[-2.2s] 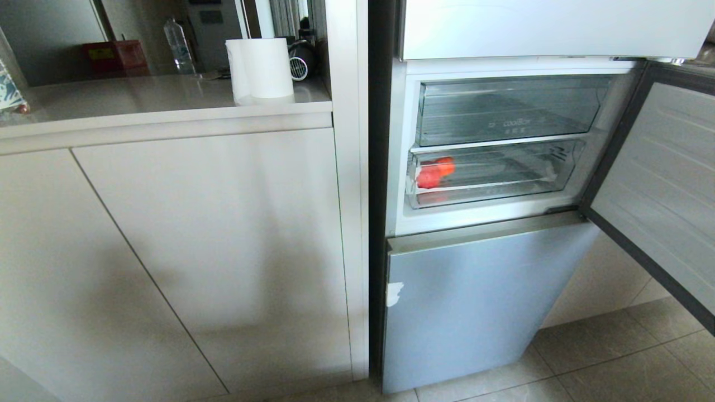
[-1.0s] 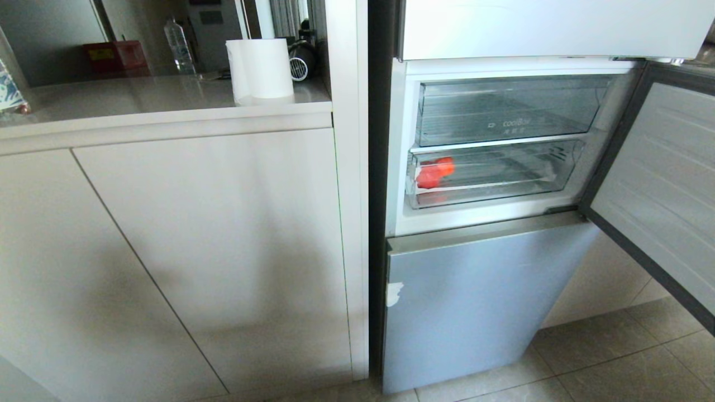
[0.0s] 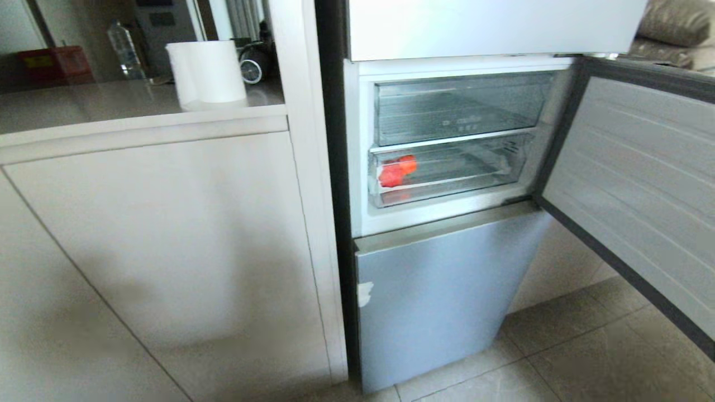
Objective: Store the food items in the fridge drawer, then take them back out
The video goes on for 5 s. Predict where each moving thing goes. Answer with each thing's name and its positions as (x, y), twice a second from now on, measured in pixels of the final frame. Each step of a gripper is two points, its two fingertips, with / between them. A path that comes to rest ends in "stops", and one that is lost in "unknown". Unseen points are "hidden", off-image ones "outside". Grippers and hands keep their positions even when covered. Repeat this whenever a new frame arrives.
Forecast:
silver fridge door: (639, 182) (587, 181) (580, 180) (577, 179) (577, 179) (575, 180) (562, 189) (521, 196) (471, 201) (421, 200) (380, 181)
clear plastic drawer: (448, 170) (345, 169) (336, 169) stops
small orange pumpkin: (404, 166) (312, 170) (303, 170) stops
red apple: (391, 175) (298, 181) (289, 181) stops
robot's right gripper: outside outside outside outside outside outside outside outside (649, 223)/(650, 223) (484, 196)/(484, 196) (411, 158)/(412, 158)

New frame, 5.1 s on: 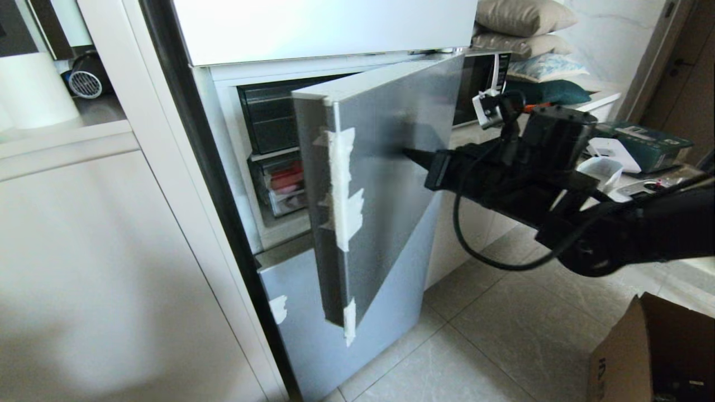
silver fridge door: (374, 179) (338, 155) (333, 151) stops
robot's left gripper: outside outside outside outside outside outside outside outside (64, 288)/(65, 287) (118, 149)/(119, 147) (166, 130)/(166, 128)
robot's right gripper: (403, 150)/(404, 150) (347, 135)/(348, 135) (361, 145)/(362, 144) (533, 149)/(534, 149) outside outside outside outside stops

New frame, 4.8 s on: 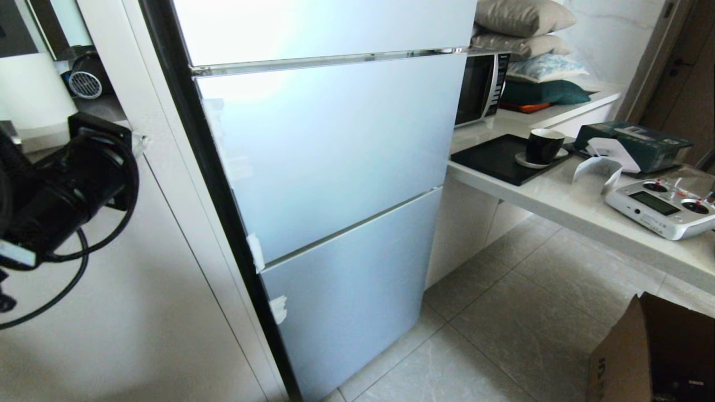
silver fridge door: (333, 151) (333, 151) (333, 151) (333, 151) (338, 154) (346, 160) (431, 192) (509, 187) (578, 168) (579, 165) (594, 178)
clear plastic drawer: hidden hidden hidden hidden hidden hidden (332, 169) (332, 169) (332, 169) (332, 169) (358, 168)
small orange pumpkin: hidden hidden hidden hidden hidden hidden (298, 171) (298, 171) (298, 171) (298, 171) (323, 168)
red apple: hidden hidden hidden hidden hidden hidden (285, 182) (285, 182) (285, 182) (285, 182) (310, 180)
robot's left gripper: (145, 130)/(145, 127) (176, 125)/(176, 123) (197, 122)/(197, 120) (224, 122)/(224, 120) (252, 130)/(253, 128) (263, 143)/(263, 141) (257, 179)/(258, 177) (92, 127)/(93, 125) outside outside outside

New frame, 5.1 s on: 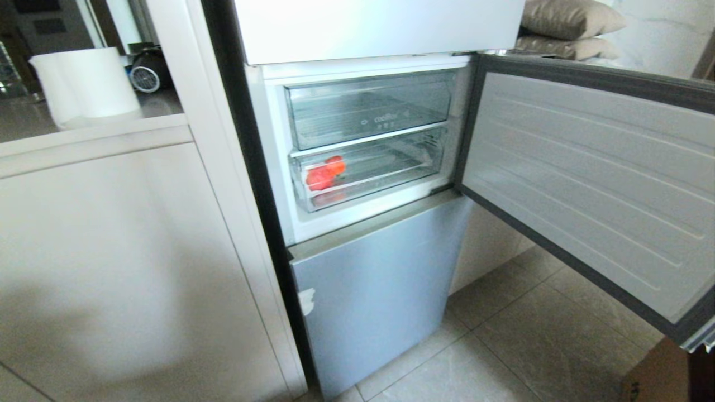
silver fridge door: (601, 182) (653, 182) (679, 203) (695, 219) stops
clear plastic drawer: (369, 168) (476, 173) (530, 180) (563, 184) stops
small orange pumpkin: (333, 168) (427, 168) (473, 171) (500, 174) stops
red apple: (320, 179) (414, 177) (458, 180) (486, 183) stops
robot's right gripper: outside outside outside outside (623, 273)/(636, 270) (515, 202)/(545, 201) (488, 186)/(523, 185) (475, 179)/(513, 178) (471, 174)/(511, 174) (461, 174)/(501, 174) (465, 173)/(489, 173)

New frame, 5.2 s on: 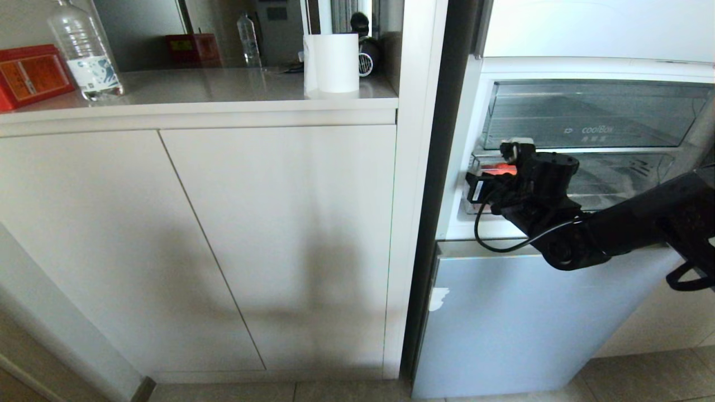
clear plastic drawer: (563, 184) (568, 188) (574, 193) (579, 197) (579, 197) (579, 197) (579, 197) (583, 199) (593, 209) (599, 217) (602, 220)
small orange pumpkin: (500, 174) (507, 180) (513, 186) (520, 191) (520, 191) (520, 191) (520, 191) (524, 195) (537, 208) (548, 220) (553, 224)
red apple: (486, 183) (491, 189) (496, 195) (500, 200) (500, 200) (500, 200) (500, 200) (504, 204) (517, 218) (528, 230) (533, 235)
robot's right gripper: (462, 171)/(478, 171) (468, 170)/(470, 170) (480, 181)/(482, 181) (491, 191)/(492, 191) (500, 188)/(527, 188) (543, 143)/(587, 147) (540, 157)/(587, 158) (534, 170)/(579, 169) (547, 184)/(595, 185) (585, 198)/(640, 203) (589, 196)/(643, 203)

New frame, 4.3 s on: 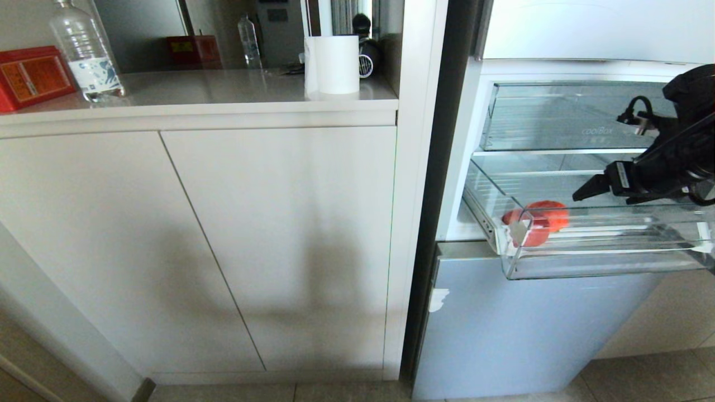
clear plastic drawer: (598, 216) (600, 219) (603, 222) (609, 231) stops
small orange pumpkin: (546, 218) (551, 222) (555, 227) (566, 239) (566, 239) (566, 239) (567, 239) (569, 240) (573, 239) (586, 222) (600, 205)
red apple: (526, 228) (531, 233) (535, 238) (546, 251) stops
robot's right gripper: (569, 193)/(621, 197) (593, 199)/(648, 206) (593, 202)/(647, 209) (607, 213)/(664, 221) (578, 199)/(628, 205) (560, 207)/(605, 212) (547, 213)/(592, 216) (544, 224)/(589, 227) (543, 230)/(588, 232) (548, 232)/(579, 234) (554, 213)/(585, 216)

